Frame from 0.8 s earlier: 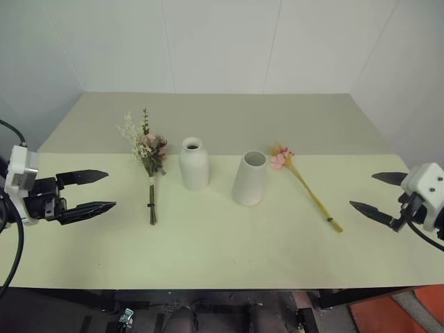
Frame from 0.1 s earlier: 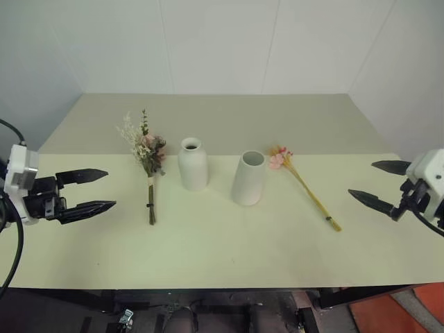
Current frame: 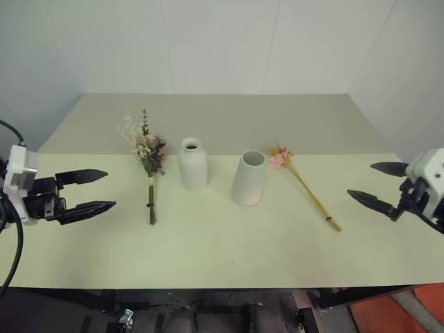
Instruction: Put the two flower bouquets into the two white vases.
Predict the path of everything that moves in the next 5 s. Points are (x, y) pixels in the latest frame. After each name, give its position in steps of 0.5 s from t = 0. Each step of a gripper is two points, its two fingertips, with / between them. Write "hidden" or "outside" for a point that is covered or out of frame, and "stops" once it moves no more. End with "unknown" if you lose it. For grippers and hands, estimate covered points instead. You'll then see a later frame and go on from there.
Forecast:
yellow wheat bouquet with pink flowers: (301, 182) (298, 180) (294, 178) (297, 137) (314, 60) (293, 47) (258, 87) (237, 115) (227, 123) (230, 123) (236, 123)
pink rose bouquet with greenery: (147, 161) (142, 162) (136, 162) (132, 164) (131, 164) (131, 164) (131, 164) (133, 164) (132, 164) (134, 163) (138, 162)
left gripper: (108, 173)/(117, 203) (114, 177)/(122, 206) (121, 180)/(127, 210) (117, 185)/(124, 215) (116, 180)/(124, 211) (115, 181)/(123, 210) (110, 182)/(119, 213) (110, 175)/(126, 200) (129, 173)/(143, 186) (139, 176)/(150, 182) (139, 180)/(146, 181)
right gripper: (370, 166)/(347, 190) (333, 163)/(319, 188) (297, 160)/(291, 187) (298, 139)/(295, 158) (316, 63)/(311, 69) (291, 51)/(286, 51) (254, 97)/(249, 98) (263, 134)/(248, 143) (302, 153)/(282, 171) (321, 161)/(301, 181) (325, 166)/(304, 185)

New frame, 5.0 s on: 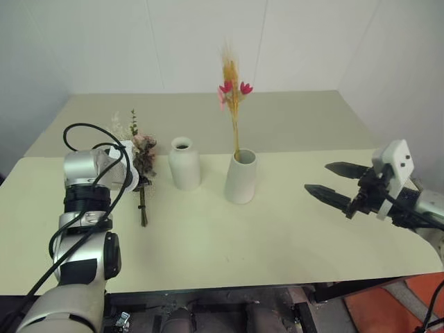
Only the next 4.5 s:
pink rose bouquet with greenery: (138, 162) (107, 117) (76, 19) (138, 41) (172, 66) (189, 91) (187, 100) (185, 109) stops
left gripper: (139, 180)/(146, 181) (119, 146)/(126, 146) (102, 23)/(107, 20) (159, 65)/(163, 63) (186, 94)/(190, 95) (190, 120)/(195, 126) (143, 133)/(151, 146) (95, 146)/(107, 167) (53, 153)/(66, 177) (34, 153)/(50, 176)
right gripper: (325, 166)/(304, 185) (334, 177)/(317, 204) (334, 182)/(316, 211) (334, 191)/(313, 218) (335, 191)/(313, 218) (334, 190)/(312, 216) (334, 190)/(313, 216) (334, 191)/(313, 216) (346, 189)/(328, 214) (356, 188)/(339, 214)

